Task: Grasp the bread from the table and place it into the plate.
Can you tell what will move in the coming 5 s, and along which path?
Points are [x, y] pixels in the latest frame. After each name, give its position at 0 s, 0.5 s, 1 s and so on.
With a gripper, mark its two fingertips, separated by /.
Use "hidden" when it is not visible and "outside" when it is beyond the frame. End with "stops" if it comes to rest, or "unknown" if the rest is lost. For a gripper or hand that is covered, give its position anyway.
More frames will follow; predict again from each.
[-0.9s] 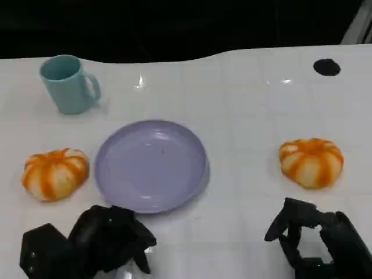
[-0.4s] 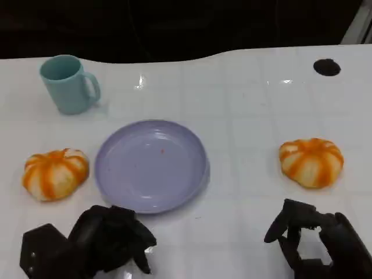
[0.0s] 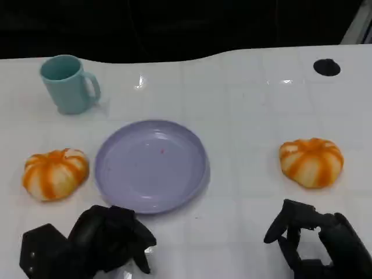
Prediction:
orange striped bread roll: [312, 163] [312, 163] [312, 163] [312, 163] [312, 163] [311, 163] [311, 161] [311, 161] [296, 147] [252, 134] [199, 151]
left gripper: [148, 273]/[155, 243] [148, 273]/[155, 243] [148, 274]/[155, 244] [149, 273]/[155, 243] [149, 274]/[156, 244] [150, 276]/[157, 246] [151, 276]/[158, 246] [152, 276]/[159, 246] [153, 276]/[160, 246] [153, 277]/[161, 247] [156, 278]/[163, 252]
right gripper: [278, 237]/[265, 242] [275, 231]/[262, 231] [276, 224]/[264, 180] [292, 206]/[281, 150] [298, 197]/[287, 137] [302, 192]/[291, 138] [306, 190]/[297, 144] [306, 185]/[298, 153] [293, 173]/[287, 143] [254, 162]/[244, 133] [207, 176]/[191, 146]

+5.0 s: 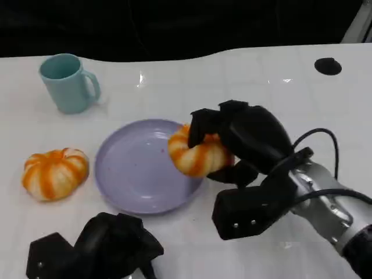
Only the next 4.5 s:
orange striped bread roll: [199, 151] [172, 162] [158, 162] [149, 175] stops
right gripper: [207, 176]/[191, 146] [181, 186]/[162, 155] [165, 182]/[143, 139] [153, 175]/[131, 118] [181, 187]/[159, 127] [219, 188]/[201, 166] [257, 209]/[244, 210] [271, 231]/[259, 232] [278, 243]/[266, 244] [276, 241]/[264, 242]

